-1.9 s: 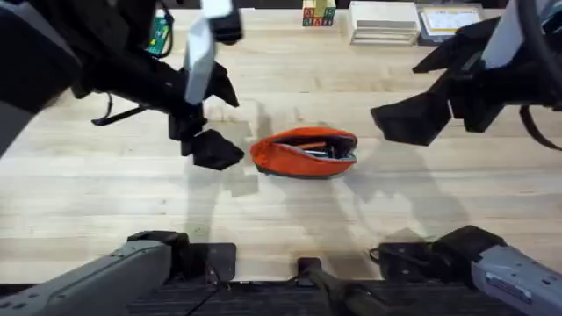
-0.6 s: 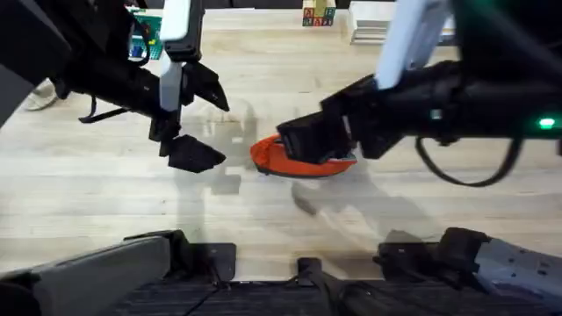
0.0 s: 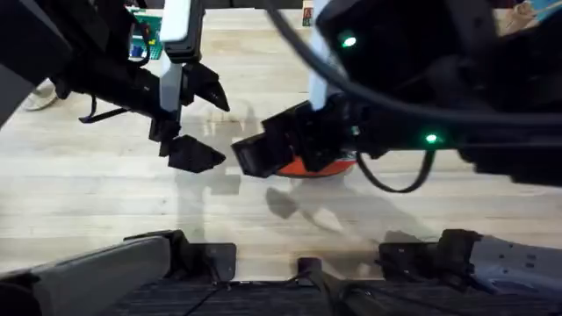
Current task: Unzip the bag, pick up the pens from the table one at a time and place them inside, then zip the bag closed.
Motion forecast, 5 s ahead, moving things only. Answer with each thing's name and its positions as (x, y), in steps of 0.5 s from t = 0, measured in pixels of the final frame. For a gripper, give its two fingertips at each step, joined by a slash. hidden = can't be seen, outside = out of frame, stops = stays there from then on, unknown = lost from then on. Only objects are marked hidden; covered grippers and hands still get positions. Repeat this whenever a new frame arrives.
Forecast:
robot's left gripper: (230, 110)/(229, 155) (230, 110)/(229, 155) (230, 110)/(229, 154) (229, 110)/(228, 154) (229, 110)/(228, 154) (219, 108)/(221, 152) (206, 105)/(210, 149) (206, 105)/(209, 149) (206, 105)/(209, 149) (207, 110)/(210, 153) (213, 108)/(216, 153)
robot's right gripper: (251, 145)/(301, 122) (243, 149)/(295, 133) (239, 155)/(290, 147) (241, 156)/(289, 153) (240, 147)/(287, 148) (242, 149)/(284, 151) (245, 151)/(276, 152) (258, 150)/(268, 150) (266, 152)/(266, 152) (266, 141)/(266, 141) (268, 140)/(268, 140)

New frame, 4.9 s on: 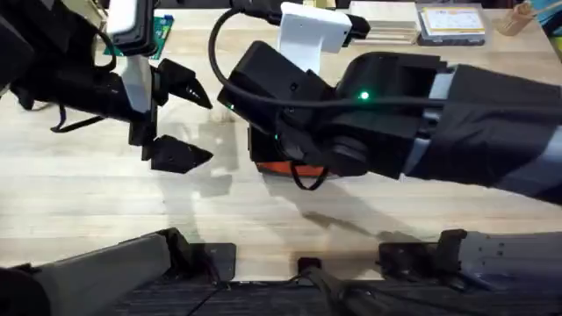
robot's left gripper: (212, 107)/(216, 151) (225, 121)/(229, 163) (241, 120)/(246, 162) (256, 123)/(259, 161) (268, 129)/(270, 162) (271, 144)/(271, 145) stops
robot's right gripper: (267, 140)/(268, 140) (268, 140)/(268, 140) (268, 140)/(268, 140) (268, 140)/(268, 140) (268, 140)/(268, 140) (269, 140)/(269, 140) (279, 139)/(280, 139) (312, 133)/(312, 133) (349, 131)/(349, 131) (367, 129)/(367, 129) (374, 129)/(374, 129)

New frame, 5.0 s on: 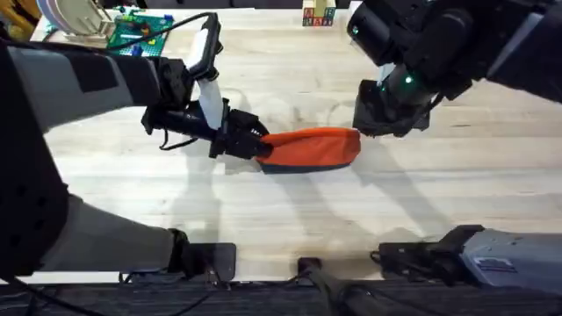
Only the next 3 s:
robot's left gripper: (274, 144)/(274, 144) (274, 144)/(274, 144) (274, 144)/(274, 144) (273, 144)/(273, 144) (271, 128)/(273, 162) (265, 110)/(267, 143) (228, 53)/(246, 87)
robot's right gripper: (374, 129)/(374, 129) (381, 142)/(381, 142) (380, 141)/(380, 141) (372, 123)/(421, 131) (381, 122)/(433, 129) (386, 122)/(441, 122) (398, 119)/(456, 112)

